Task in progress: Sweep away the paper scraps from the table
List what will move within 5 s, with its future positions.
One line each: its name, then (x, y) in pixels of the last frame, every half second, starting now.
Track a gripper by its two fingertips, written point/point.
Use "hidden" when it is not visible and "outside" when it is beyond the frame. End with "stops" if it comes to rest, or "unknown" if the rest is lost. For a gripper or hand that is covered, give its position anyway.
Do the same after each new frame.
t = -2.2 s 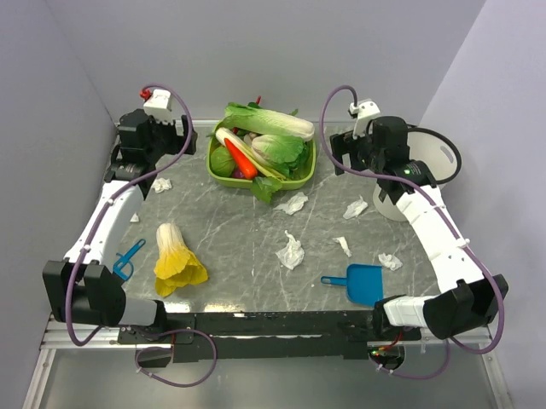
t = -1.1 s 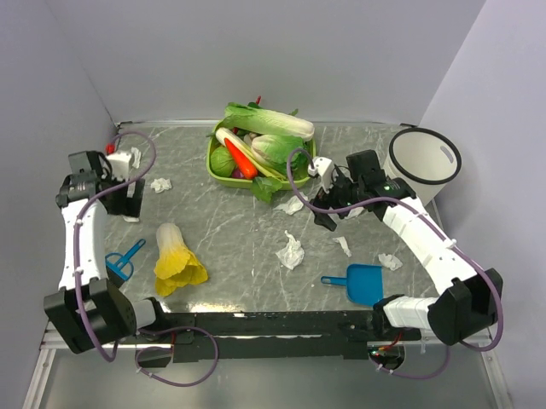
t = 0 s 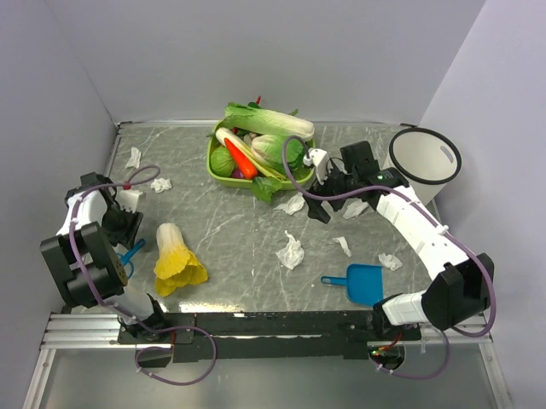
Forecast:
blue hand brush: (124, 265) (124, 265) (128, 260) (127, 243) (129, 204) (160, 161) (186, 145) (192, 146) (207, 148) (244, 157) (262, 172)
robot's left gripper: (117, 245)/(132, 249) (126, 253)/(136, 255) (129, 253)/(131, 253) (126, 223)/(128, 223) (128, 193)/(131, 193) (158, 145)/(160, 144) (184, 126)/(185, 125) (188, 127)/(189, 126) (188, 139)/(193, 136) (179, 143)/(194, 156) (215, 163)/(222, 186)
robot's right gripper: (308, 215)/(322, 193) (304, 214)/(317, 192) (303, 214)/(316, 192) (299, 213)/(312, 192) (295, 206)/(309, 185) (269, 167)/(286, 150) (223, 157)/(240, 142) (193, 158)/(208, 145) (207, 144)/(207, 144) (256, 157)/(256, 157) (266, 180)/(266, 179)

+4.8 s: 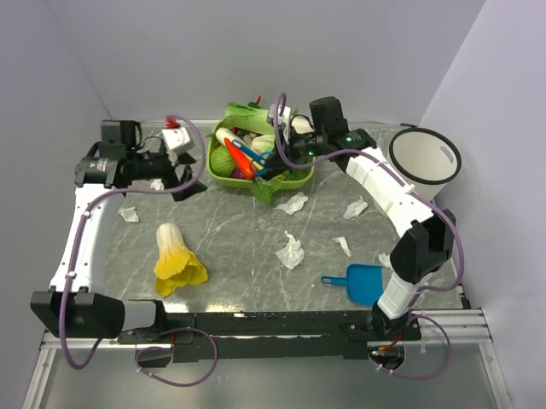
blue hand brush: (263, 164) (261, 179) (261, 184) (260, 185) (260, 184) (259, 183) (259, 180) (257, 179) (255, 179) (250, 178) (245, 175)
blue dustpan: (360, 284) (360, 284) (360, 284) (360, 284) (360, 284) (360, 284) (360, 284) (360, 284) (360, 284) (357, 282) (350, 279)
robot's left gripper: (196, 162)/(206, 186) (225, 161)/(230, 179) (242, 174)/(243, 181) (244, 174)/(245, 179) (244, 178)/(245, 181) (243, 180)/(243, 181) (243, 182)/(243, 182) (243, 175)/(243, 175) (239, 177)/(240, 178) (237, 177)/(238, 178) (233, 176)/(234, 177)
robot's right gripper: (264, 165)/(264, 164) (266, 184)/(266, 184) (264, 187)/(264, 187) (263, 186)/(263, 186) (262, 185)/(262, 184) (279, 191)/(282, 175) (335, 253)/(337, 234) (352, 268)/(351, 257) (350, 261)/(349, 256) (354, 270)/(351, 263) (337, 267)/(337, 267)

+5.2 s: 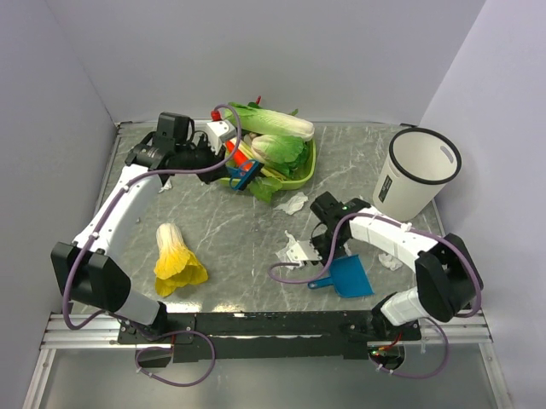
blue hand brush: (243, 174) (242, 173) (238, 172) (238, 172) (238, 172) (238, 171) (238, 170) (234, 174) (230, 181) stops
blue dustpan: (346, 278) (346, 278) (346, 278) (346, 274) (341, 276) (335, 272) (330, 268) (330, 268) (331, 267) (332, 264) (333, 263)
robot's left gripper: (230, 173)/(230, 174) (226, 171)/(226, 172) (224, 171)/(224, 172) (223, 172)/(224, 173) (223, 172)/(224, 173) (223, 172)/(224, 173) (223, 170)/(224, 171) (221, 172)/(221, 173) (218, 179)/(219, 180) (215, 178)/(216, 179) (214, 177)/(215, 178)
robot's right gripper: (322, 260)/(322, 260) (314, 255)/(306, 245) (337, 264)/(331, 253) (327, 266)/(323, 259) (328, 264)/(326, 262) (312, 259)/(308, 255) (310, 243)/(306, 230) (317, 281)/(316, 264) (319, 296)/(319, 282) (320, 290)/(320, 281) (323, 284)/(324, 275)

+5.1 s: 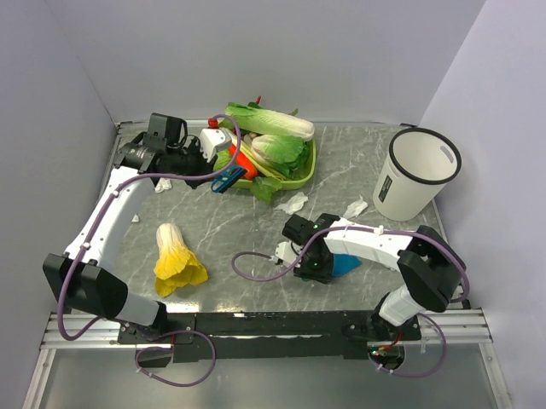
blue hand brush: (226, 178) (226, 178) (225, 177) (225, 177) (230, 170) (232, 169) (232, 168) (231, 167) (232, 168) (234, 170) (237, 171)
blue dustpan: (334, 262) (334, 261) (334, 260) (318, 258) (326, 248) (326, 247) (326, 247) (325, 246) (323, 242) (319, 236) (317, 237)
robot's left gripper: (214, 177)/(215, 178) (213, 177)/(214, 178) (213, 177)/(213, 178) (213, 177)/(213, 178) (217, 169)/(217, 170) (220, 167)/(220, 168) (220, 167)/(220, 168) (218, 167)/(219, 168) (219, 167)/(219, 168) (221, 169)/(222, 170) (223, 170)/(224, 171)
robot's right gripper: (324, 283)/(325, 274) (327, 281)/(328, 271) (331, 275)/(332, 270) (334, 265)/(334, 265) (343, 249)/(340, 233) (323, 258)/(339, 243) (323, 263)/(340, 254) (326, 266)/(342, 258) (333, 260)/(341, 255) (341, 267)/(352, 253) (339, 265)/(348, 253)

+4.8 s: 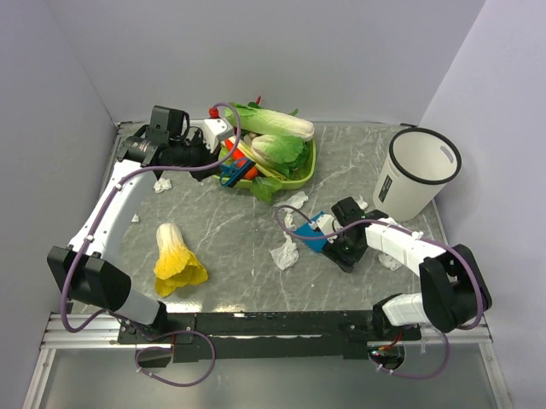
blue hand brush: (235, 171) (238, 170) (242, 168) (294, 218) (364, 235) (382, 243) (353, 241) (314, 219) (336, 201) (325, 211) (287, 217)
blue dustpan: (318, 234) (316, 240) (334, 220) (382, 152) (415, 128) (428, 123) (423, 126) (422, 129) (427, 134) (407, 147) (356, 213)
oblong white paper scrap: (355, 208) (355, 208) hidden (355, 208) (355, 208) (355, 208) (355, 208) (355, 208) (356, 208) (343, 221) (307, 229)
small crumpled paper scrap: (390, 262) (390, 262) (390, 262) (390, 262) (390, 262) (391, 262) (366, 254) (317, 233) (315, 233) (313, 234) (299, 243)
robot's left gripper: (221, 170)/(222, 171) (224, 169)/(225, 169) (224, 162)/(225, 163) (273, 220)/(274, 221) (354, 232)/(354, 233) (373, 239)/(373, 239) (337, 240)/(338, 240) (306, 215)/(306, 215) (334, 189)/(334, 189) (312, 209)/(313, 209) (274, 215)/(275, 216)
robot's right gripper: (344, 270)/(353, 256) (339, 260)/(343, 254) (363, 252)/(366, 248) (385, 179)/(391, 176) (403, 166)/(409, 164) (412, 161)/(419, 161) (405, 161)/(412, 161) (405, 167)/(411, 166) (411, 172)/(418, 171) (397, 184)/(403, 182) (378, 239)/(382, 234)

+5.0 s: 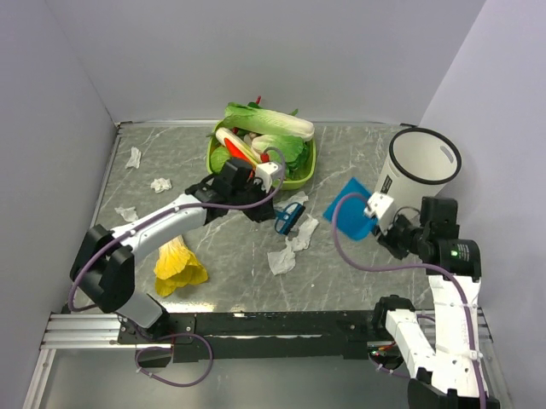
blue hand brush: (288, 217) (259, 201) (260, 208) (269, 212) (282, 217) (299, 215) (293, 200) (293, 203) (295, 209) (297, 207) (290, 196)
blue dustpan: (356, 212) (344, 251) (344, 252) (338, 249) (334, 251) (328, 251) (326, 251) (325, 251) (324, 251) (323, 251) (320, 246)
small narrow paper scrap: (290, 222) (290, 222) (290, 222) (290, 222) (293, 226) (297, 239) (295, 237) (295, 237) (295, 238) (293, 239) (291, 238)
wide white paper scrap: (292, 204) (292, 204) (292, 203) (294, 203) (297, 208) (305, 226) (301, 221) (302, 221) (306, 223) (312, 224) (307, 220)
robot's left gripper: (274, 215)/(275, 216) (250, 196)/(251, 197) (252, 207)/(253, 208) (262, 202)/(263, 203) (278, 213)/(278, 213) (292, 207)/(292, 207) (283, 197)/(284, 197) (278, 192)/(279, 193) (297, 211)/(298, 211) (285, 198)/(286, 199) (280, 188)/(281, 188)
robot's right gripper: (378, 239)/(382, 235) (375, 265)/(376, 261) (374, 265)/(376, 261) (364, 259)/(366, 255) (365, 263)/(367, 258) (352, 259)/(354, 255) (352, 264)/(354, 260) (354, 265)/(356, 261) (354, 264)/(356, 260) (350, 266)/(352, 262) (344, 260)/(347, 257)

